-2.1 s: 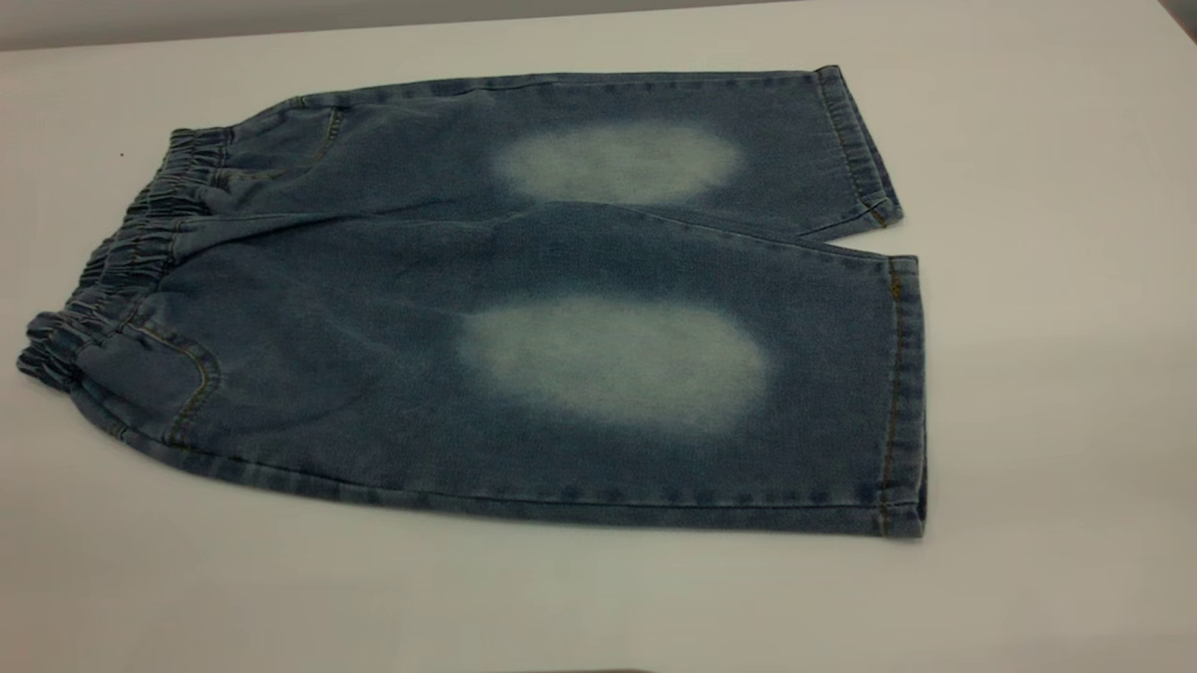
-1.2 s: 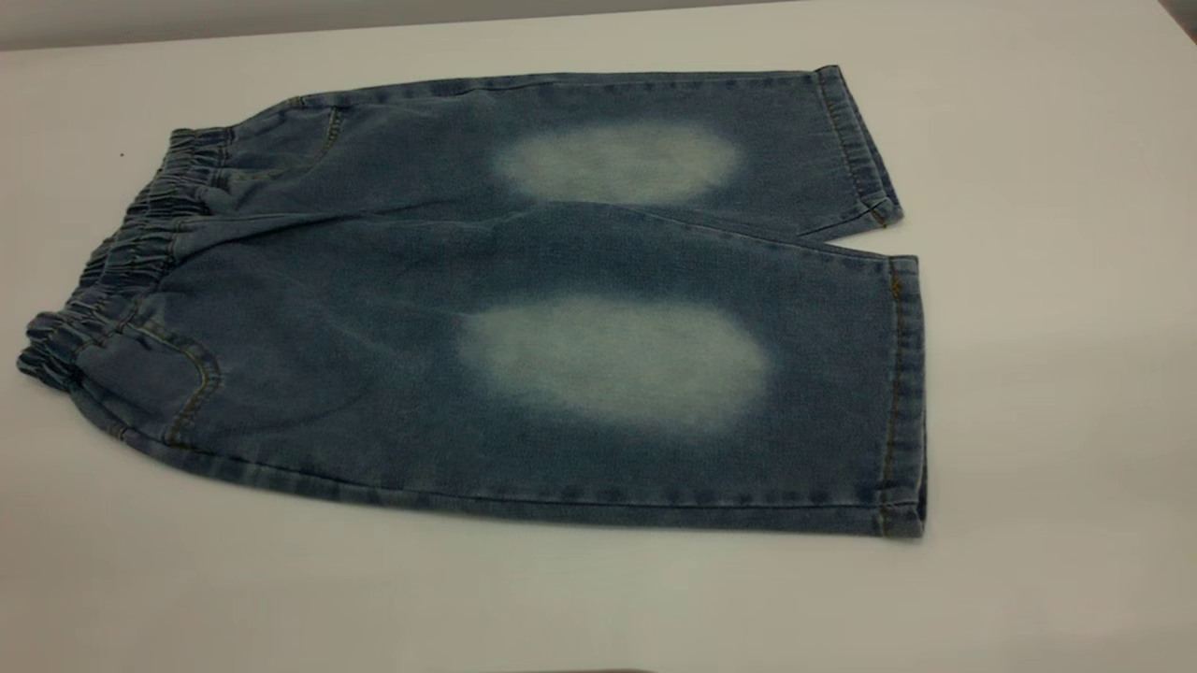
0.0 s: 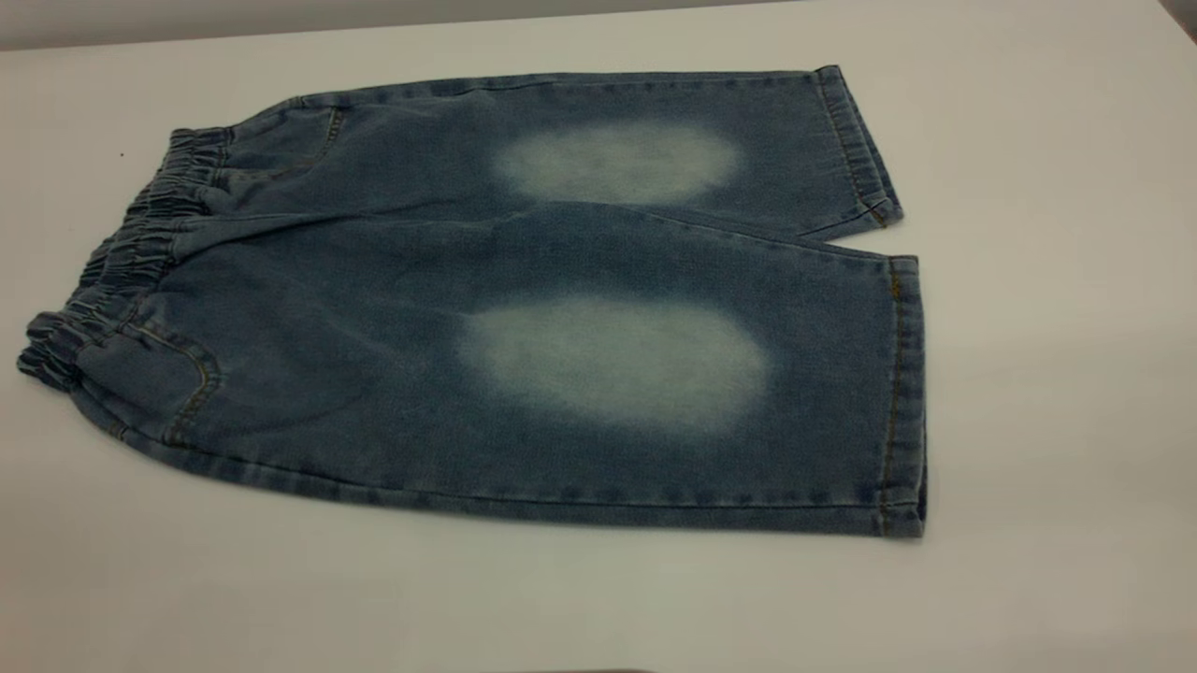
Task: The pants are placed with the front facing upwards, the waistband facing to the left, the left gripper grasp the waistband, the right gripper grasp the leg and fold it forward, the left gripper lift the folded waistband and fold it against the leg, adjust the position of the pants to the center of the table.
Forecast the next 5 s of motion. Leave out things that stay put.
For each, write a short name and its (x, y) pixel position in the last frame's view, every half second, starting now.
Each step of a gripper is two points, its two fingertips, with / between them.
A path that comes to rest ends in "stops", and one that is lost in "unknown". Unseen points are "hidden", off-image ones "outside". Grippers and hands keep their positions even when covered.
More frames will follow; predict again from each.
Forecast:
blue denim pants: (509, 299) (509, 299) (509, 299) (509, 299) (509, 299) (509, 299) (509, 299) (509, 299) (511, 299) (529, 295) (552, 289)
robot's left gripper: outside outside outside outside outside/(53, 217) outside/(86, 296) (7, 339)/(99, 308) (45, 349)/(103, 328) (69, 317)/(82, 313) (126, 197)/(138, 192) (186, 109)/(197, 104)
robot's right gripper: outside outside outside (1064, 107)/(1138, 161) (1021, 110)/(1094, 162) (1019, 98)/(1091, 150) (1018, 89)/(1091, 143) (1017, 90)/(1090, 144) (1020, 240)/(1095, 298) (925, 410)/(1000, 476) (866, 498)/(932, 569)

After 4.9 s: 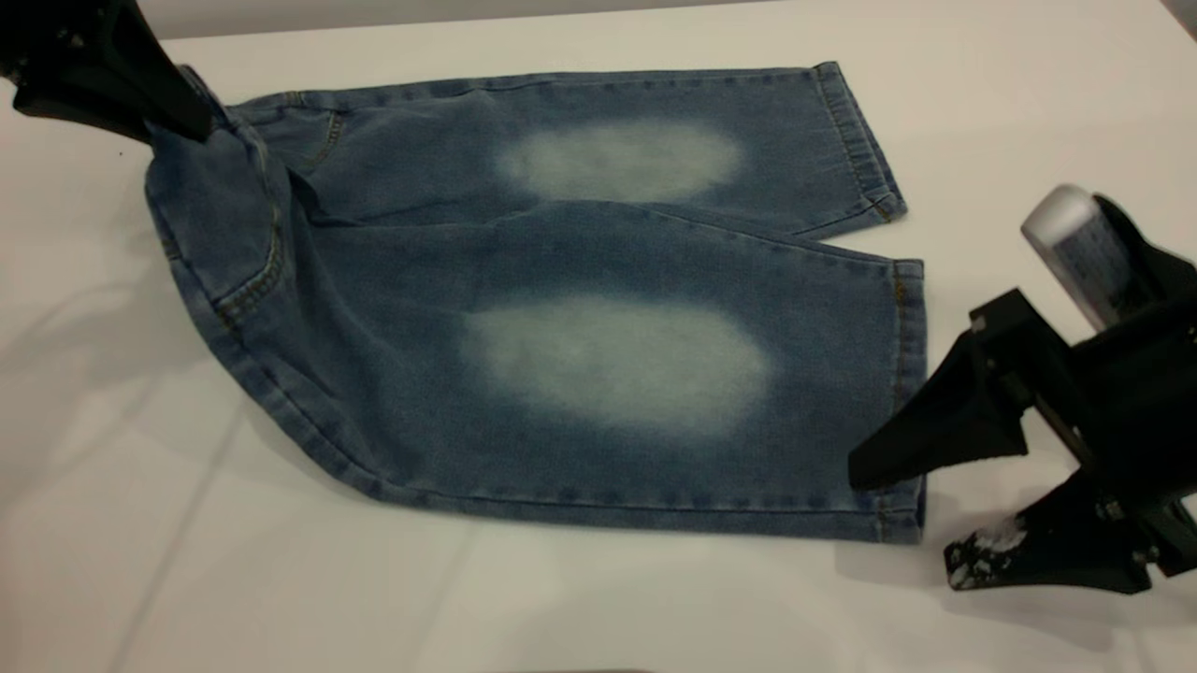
blue denim pants: (552, 290) (552, 288) (548, 284) (546, 284) (532, 281) (541, 272) (549, 243) (543, 195) (532, 168) (501, 185) (505, 183)
robot's left gripper: (185, 113)/(196, 108) (184, 108)/(195, 103) (184, 108)/(195, 103) (184, 103)/(195, 99) (157, 95)/(169, 91) (145, 259)/(157, 254) (176, 146)/(187, 136) (139, 49)/(147, 35) (146, 135)/(151, 121) (87, 166)/(92, 152) (126, 235)/(133, 219)
robot's right gripper: (871, 484)/(938, 555) (835, 483)/(893, 555) (812, 417)/(862, 479) (841, 453)/(844, 457) (876, 362)/(878, 366) (973, 274)/(974, 279) (956, 41)/(957, 46) outside outside/(858, 3) (784, 47)/(785, 51) (798, 55)/(799, 59)

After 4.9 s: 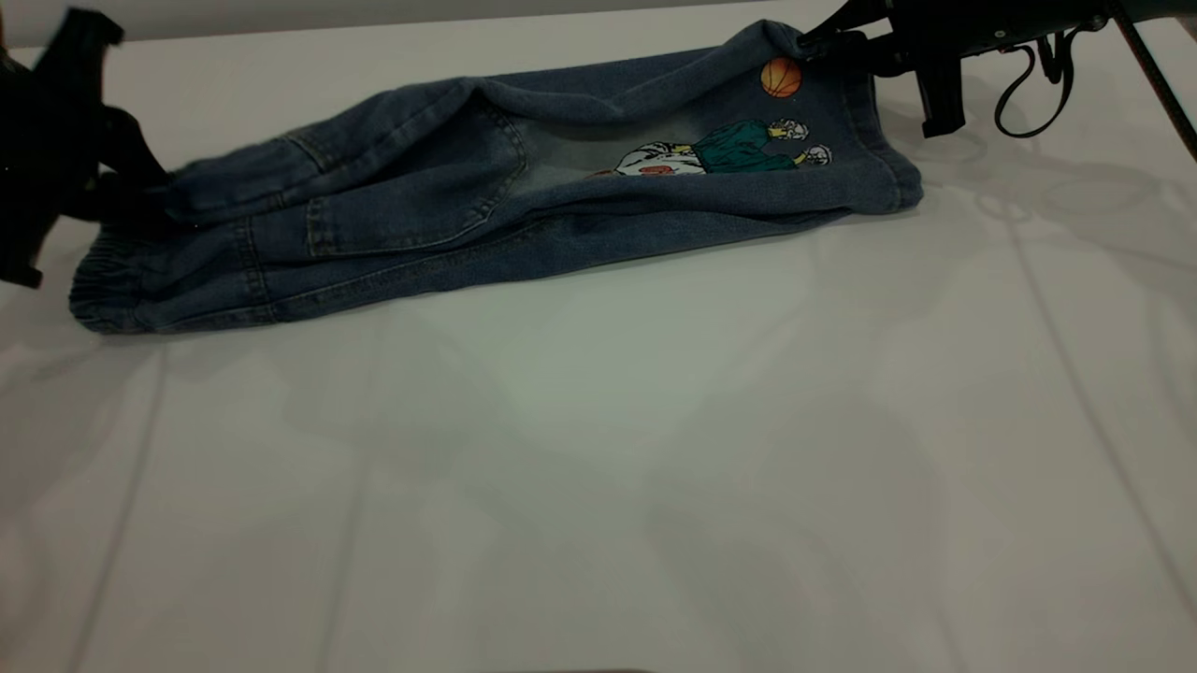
robot's left gripper: (108, 225)/(115, 210) (156, 204)/(172, 179) (150, 209)/(177, 151) (134, 141)/(184, 100) outside outside/(9, 161) (39, 316)/(106, 282) (41, 319)/(107, 287) (6, 282)/(84, 229) (74, 315)/(135, 256) (94, 321)/(150, 256)
robot's right gripper: (796, 55)/(797, 58) (800, 53)/(803, 64) (789, 28)/(801, 79) (760, 6)/(774, 63) (732, 51)/(758, 100) (681, 26)/(711, 75) stops

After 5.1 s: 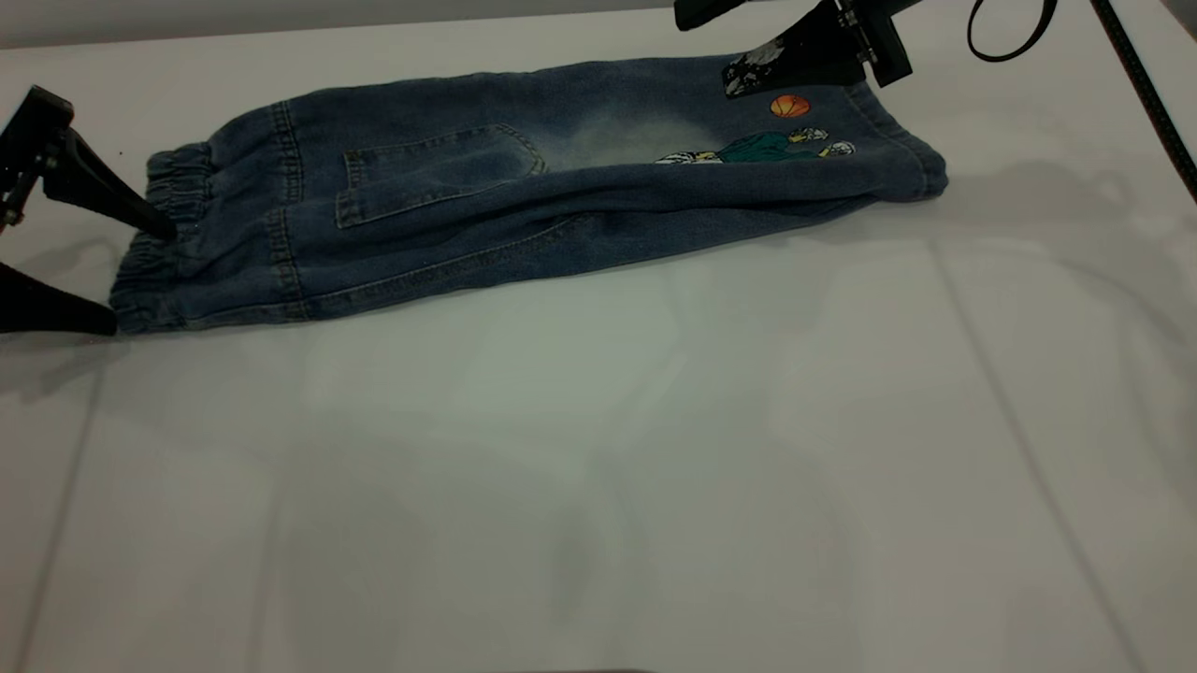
blue denim pants: (520, 181) (520, 181) (524, 179) (526, 176) (524, 174) (510, 172) (469, 189) (491, 189) (527, 187) (547, 191) (567, 194)
robot's left gripper: (96, 327)/(152, 261) (68, 354)/(132, 292) (109, 343)/(163, 278) (106, 322)/(138, 287) (113, 279)/(120, 272) (31, 80)/(38, 74) outside outside outside outside outside
robot's right gripper: (679, 29)/(709, 77) (679, 29)/(709, 78) (680, 30)/(711, 78) (680, 30)/(711, 78) (574, 72)/(610, 119) (397, 97)/(447, 127) (359, 228)/(409, 252) (507, 188)/(551, 200) (495, 217)/(540, 223) (677, 7)/(720, 20) outside

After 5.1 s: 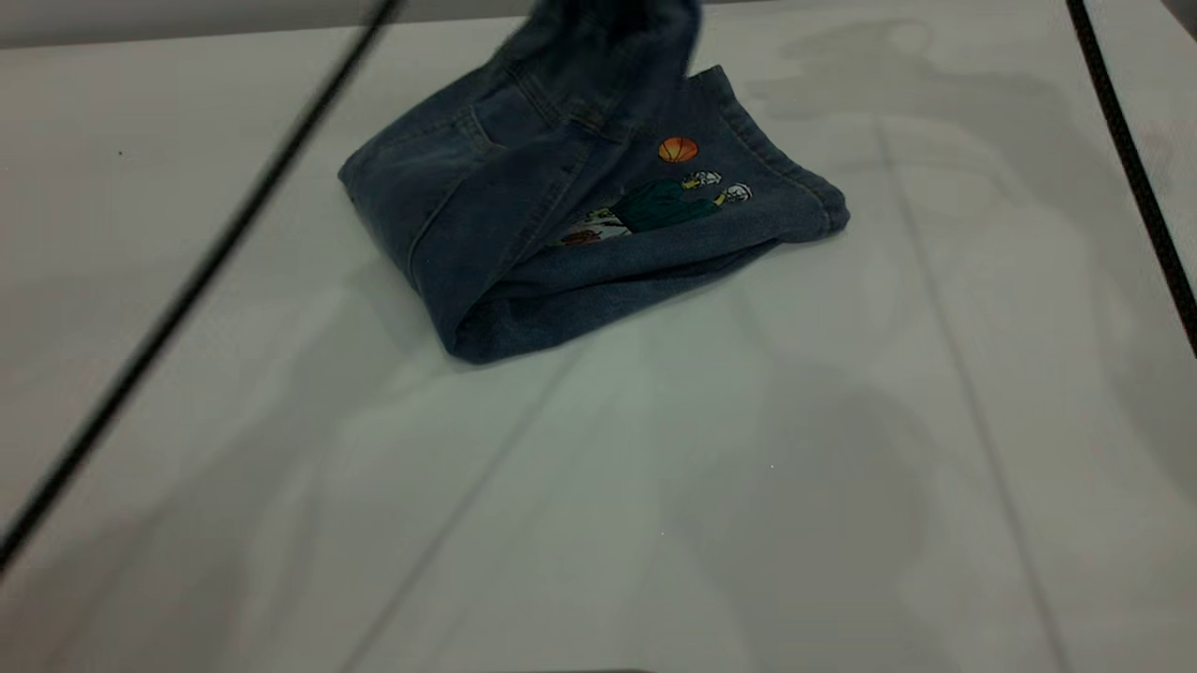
blue denim pants: (570, 194) (579, 202) (583, 202) (584, 202) (584, 202) (585, 202) (631, 190) (652, 179) stops
robot's left gripper: outside (708, 65)/(735, 61) outside outside outside outside outside outside outside outside outside
robot's right gripper: outside outside outside outside (521, 181)/(565, 154) (573, 243)/(619, 219) (599, 218)/(654, 212) (633, 160)/(689, 159) outside outside outside

